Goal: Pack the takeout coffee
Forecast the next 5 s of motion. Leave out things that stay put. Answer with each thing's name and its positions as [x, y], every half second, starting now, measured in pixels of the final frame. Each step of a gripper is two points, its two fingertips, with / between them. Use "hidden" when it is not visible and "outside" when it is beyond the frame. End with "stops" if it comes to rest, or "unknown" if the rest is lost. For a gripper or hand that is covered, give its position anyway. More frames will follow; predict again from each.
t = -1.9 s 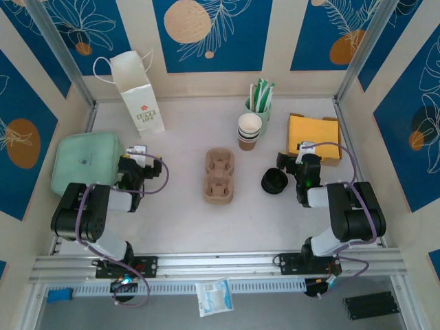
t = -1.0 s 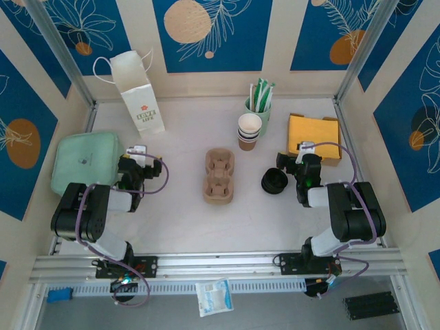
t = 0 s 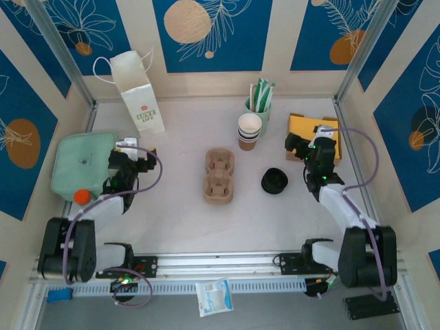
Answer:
brown pulp cup carrier: [219, 176] [219, 176] [219, 176] [218, 174] [214, 163] [205, 142] [200, 130] stops
robot's left gripper: [124, 148]/[149, 149] [119, 144]/[143, 139] [142, 153]/[165, 150] [148, 155]/[172, 154] [148, 154]/[171, 153] [148, 155]/[172, 154] [149, 156]/[173, 155] [149, 150]/[173, 150] [154, 142]/[178, 145] [189, 143]/[213, 150] [198, 150]/[221, 155]
robot's right gripper: [295, 136]/[318, 143] [255, 151]/[274, 151] [214, 213]/[233, 210] [204, 212]/[224, 212] [201, 189]/[221, 193] [195, 160]/[211, 167] [189, 146]/[205, 152] [194, 138]/[210, 141] [237, 126]/[256, 130] [261, 118]/[281, 124] [258, 120]/[268, 123]

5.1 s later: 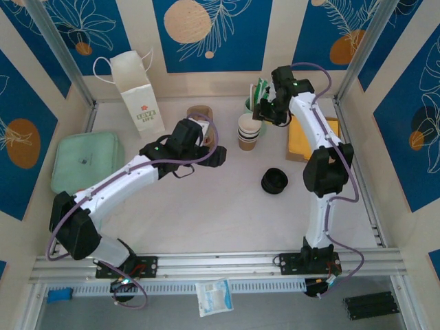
black paper cup: [249, 128] [249, 128] [249, 127] [249, 121] [251, 108] [243, 131] [239, 151] [235, 170] [232, 190] [231, 194] [230, 195]
robot's left gripper: [198, 149]/[222, 154] [198, 148]/[222, 153] [198, 148]/[222, 153] [199, 147]/[223, 152] [199, 147]/[223, 151] [189, 154]/[213, 157] [179, 168]/[202, 171] [178, 173]/[202, 175] [180, 173]/[204, 175] [182, 173]/[205, 175] [189, 173]/[212, 176]
robot's right gripper: [257, 120]/[266, 122] [258, 123]/[265, 124] [261, 123]/[262, 124] [262, 118]/[262, 118] [266, 104]/[266, 104] [259, 126]/[259, 126] [245, 173]/[245, 173] [245, 183]/[245, 183] [244, 187]/[246, 187] [244, 184]/[254, 183] [266, 172]/[276, 173]

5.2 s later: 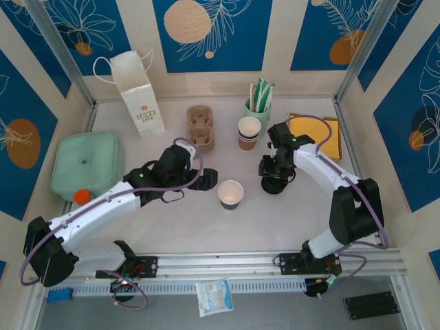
black plastic lid: [275, 179] [276, 178] [277, 177] [278, 172] [269, 159] [247, 140] [233, 124] [218, 116] [213, 116] [210, 116] [208, 116]
robot's left gripper: [191, 172]/[214, 176] [193, 171]/[216, 175] [193, 171]/[216, 175] [193, 171]/[216, 175] [189, 168]/[213, 171] [192, 147]/[215, 147] [198, 133]/[206, 119] [202, 127]/[201, 110] [202, 122]/[197, 105] [206, 122]/[200, 106] [207, 122]/[202, 106]
robot's right gripper: [265, 174]/[275, 175] [267, 175]/[273, 175] [269, 175]/[270, 175] [271, 171]/[271, 171] [263, 155]/[264, 155] [241, 135]/[241, 135] [233, 114]/[233, 115] [216, 109]/[216, 109] [211, 109]/[211, 109] [209, 109]/[209, 109] [208, 110]/[207, 110]

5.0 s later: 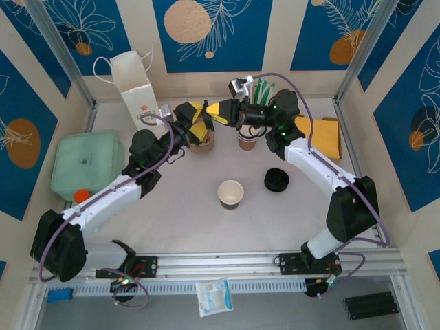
black plastic lid: [208, 116] [207, 116] [206, 116] [207, 118] [208, 118] [208, 122] [211, 139] [214, 156] [222, 171] [229, 186] [231, 190]
robot's left gripper: [207, 122]/[202, 106] [208, 121]/[202, 106] [208, 121]/[202, 105] [207, 120]/[203, 107] [207, 120]/[203, 108] [207, 124]/[204, 112] [201, 132]/[205, 123] [207, 149]/[221, 148] [216, 171]/[234, 178] [219, 177]/[236, 186] [222, 181]/[240, 190]
robot's right gripper: [208, 110]/[208, 110] [207, 111]/[207, 111] [206, 111]/[206, 111] [206, 113]/[206, 113] [207, 113]/[207, 114] [212, 113]/[212, 117] [231, 125]/[234, 130] [244, 170]/[254, 174] [253, 185]/[265, 188] [254, 189]/[266, 192] [255, 190]/[267, 193]

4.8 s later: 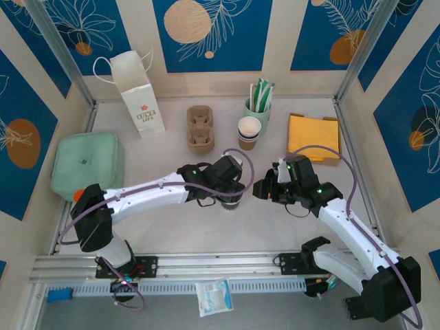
robot's left gripper: [221, 180]/[238, 190] [224, 181]/[242, 190] [225, 182]/[242, 191] [225, 182]/[244, 192] [225, 180]/[248, 191] [203, 167]/[228, 173] [192, 179]/[216, 184] [197, 183]/[220, 188] [199, 184]/[221, 189] stops
robot's right gripper: [254, 190]/[266, 193] [255, 190]/[267, 193] [256, 190]/[268, 192] [256, 190]/[268, 193] [257, 189]/[269, 192] [253, 183]/[265, 186] [239, 189]/[253, 190] stops

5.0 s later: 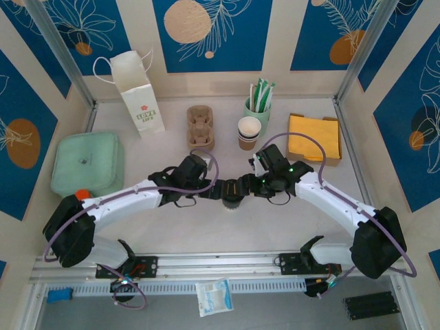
robot's left gripper: [202, 186]/[224, 189] [201, 185]/[224, 188] [203, 182]/[225, 185] [202, 182]/[225, 186] [202, 185]/[225, 188] [203, 184]/[225, 187] [204, 182]/[227, 184] [191, 172]/[214, 172] [171, 174]/[193, 171] [170, 177]/[192, 174] [170, 178]/[192, 175]
robot's right gripper: [238, 191]/[252, 192] [246, 187]/[255, 188] [247, 194]/[254, 195] [244, 192]/[250, 193] [241, 184]/[247, 185] [242, 183]/[253, 185] [245, 177]/[256, 179] [232, 178]/[248, 175] [227, 184]/[247, 177] [226, 187]/[245, 179] [227, 187]/[243, 180]

